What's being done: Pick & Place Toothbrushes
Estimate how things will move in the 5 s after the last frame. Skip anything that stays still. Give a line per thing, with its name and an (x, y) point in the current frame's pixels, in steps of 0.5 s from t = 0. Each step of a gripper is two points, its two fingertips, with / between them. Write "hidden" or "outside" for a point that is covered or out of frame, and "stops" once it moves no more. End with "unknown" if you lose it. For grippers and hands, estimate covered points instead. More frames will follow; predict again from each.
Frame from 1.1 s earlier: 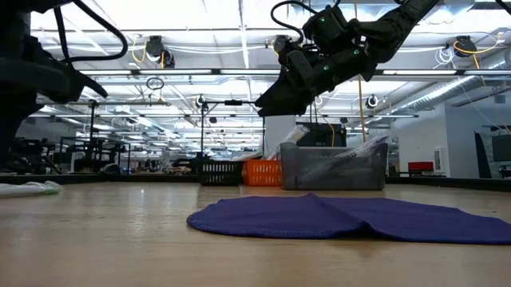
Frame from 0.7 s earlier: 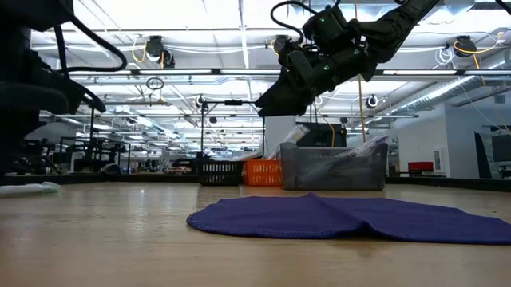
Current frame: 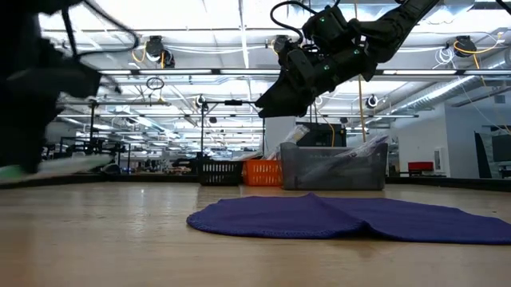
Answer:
green and white wrapped toothbrush: (50, 168) (147, 94) (210, 61) (228, 69) (232, 70) (241, 94) (230, 127) (228, 136) (237, 144) (242, 152) (242, 152)
robot's left gripper: (14, 176)/(15, 176) (163, 83)/(163, 83) (217, 54)/(217, 54) (237, 59)/(237, 59) (231, 62)/(234, 61) (194, 76)/(197, 76) (192, 79)/(195, 78) (192, 78)/(195, 78) (192, 78)/(195, 78) (187, 83)/(190, 83) (148, 113)/(151, 114)
robot's right gripper: (260, 106)/(263, 115) (246, 74)/(247, 87) (237, 41)/(238, 56) (237, 43)/(237, 52) (238, 48)/(238, 50) (249, 72)/(249, 73) (234, 111)/(235, 112) (228, 123)/(229, 123) (228, 121)/(234, 126) (232, 119)/(241, 127) (235, 91)/(238, 99)

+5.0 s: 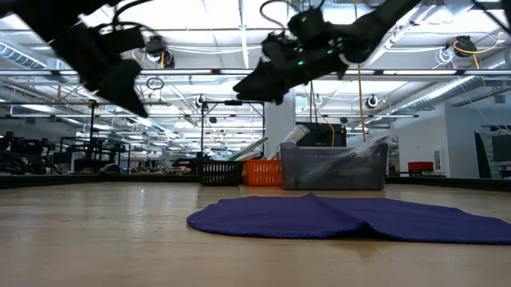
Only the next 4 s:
robot's left gripper: (148, 113)/(151, 114) (139, 123)/(141, 121) (140, 117)/(140, 114) (143, 109)/(143, 106) stops
robot's right gripper: (235, 91)/(238, 99) (317, 104)/(318, 107) (372, 120)/(372, 125) (377, 124)/(376, 133) (377, 117)/(376, 126) (387, 78)/(383, 88) (390, 65)/(386, 73) stops

